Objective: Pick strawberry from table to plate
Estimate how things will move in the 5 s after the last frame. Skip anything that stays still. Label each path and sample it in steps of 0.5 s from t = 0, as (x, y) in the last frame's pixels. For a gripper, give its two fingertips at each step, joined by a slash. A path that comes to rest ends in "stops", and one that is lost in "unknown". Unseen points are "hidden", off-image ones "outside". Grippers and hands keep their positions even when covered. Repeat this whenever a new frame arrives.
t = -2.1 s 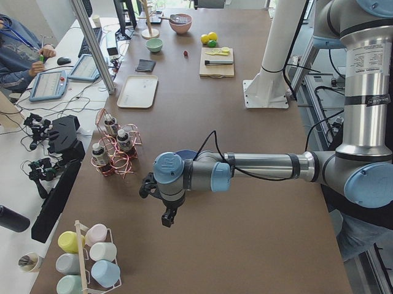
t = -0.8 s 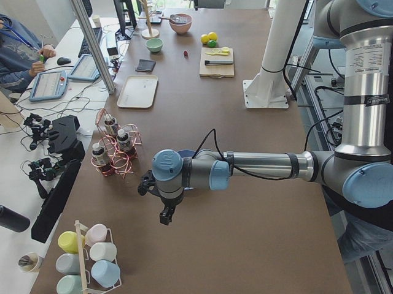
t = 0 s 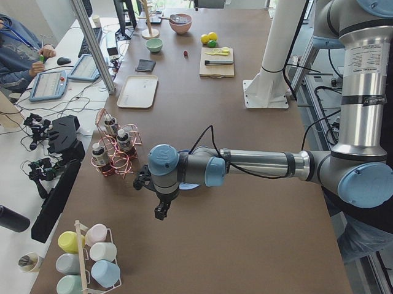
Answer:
blue plate: (186, 169) (186, 169) (186, 169) (186, 169) (186, 169) (186, 169) (186, 169) (184, 156) (181, 140) (180, 124) (184, 109)
robot's left gripper: (164, 215)/(175, 195) (155, 209)/(165, 188) (148, 202)/(160, 183) (144, 196)/(157, 179) (158, 199)/(168, 183) (171, 198)/(180, 183) (179, 197)/(188, 183) (181, 190)/(184, 185) (174, 173)/(174, 172) (170, 137)/(170, 137) (177, 114)/(177, 114)

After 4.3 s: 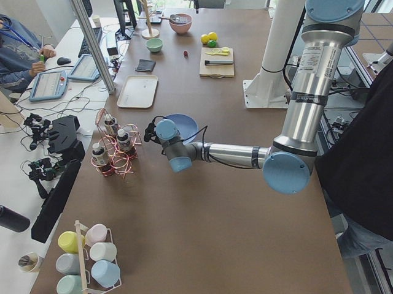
blue plate: (179, 129) (182, 114) (186, 99) (188, 91) stops
robot's left gripper: (169, 149)/(169, 148) (175, 120)/(175, 119) (181, 108)/(181, 107) (183, 105)/(183, 104) (180, 106)/(182, 100) (166, 115)/(171, 102) (147, 141)/(157, 128) (138, 180)/(153, 164) (155, 202)/(167, 183) (157, 202)/(169, 182) (160, 204)/(172, 185)
robot's right gripper: (198, 17)/(196, 12) (198, 17)/(196, 12) (198, 17)/(196, 13) (197, 17)/(196, 13) (195, 16)/(193, 12) (187, 18)/(185, 14) (182, 29)/(181, 24) (179, 39)/(179, 34) (180, 50)/(181, 44) (182, 56)/(183, 50) (183, 58)/(184, 53)

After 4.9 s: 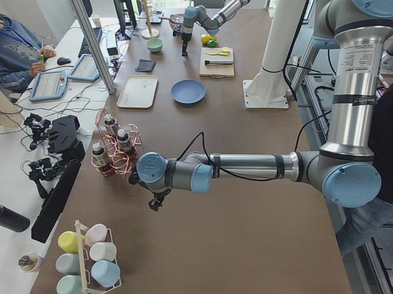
red strawberry: (185, 54) (185, 54) (184, 54) (184, 54) (183, 63) (185, 74) (189, 85) (189, 88) (189, 91) stops
robot's left gripper: (160, 204)/(171, 185) (160, 204)/(172, 185) (159, 203)/(171, 184) (160, 204)/(171, 184) (162, 212)/(173, 192) (164, 221)/(174, 200) (167, 222)/(176, 201) (170, 223)/(179, 202) (170, 223)/(180, 202) (174, 226)/(183, 205) (176, 227)/(185, 206)
robot's right gripper: (183, 58)/(184, 53) (184, 58)/(185, 54) (185, 58)/(186, 56) (183, 57)/(184, 55) (181, 65)/(182, 63) (187, 77)/(189, 75) (187, 88)/(189, 86) (187, 93)/(189, 91) (187, 95)/(190, 92) (181, 89)/(187, 83) (173, 69)/(178, 63)

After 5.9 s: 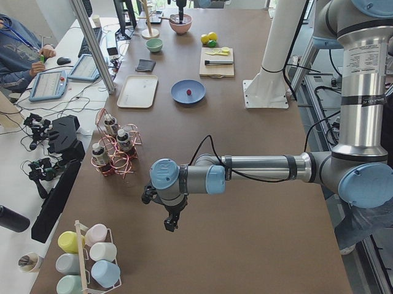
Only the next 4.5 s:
robot's left gripper: (175, 227)/(184, 206) (175, 227)/(184, 206) (175, 227)/(184, 205) (174, 224)/(183, 203) (176, 218)/(184, 197) (176, 226)/(183, 204) (174, 229)/(182, 206) (176, 230)/(183, 207) stops
robot's right gripper: (181, 27)/(181, 19) (186, 11)/(184, 5) (191, 7)/(190, 1) stops

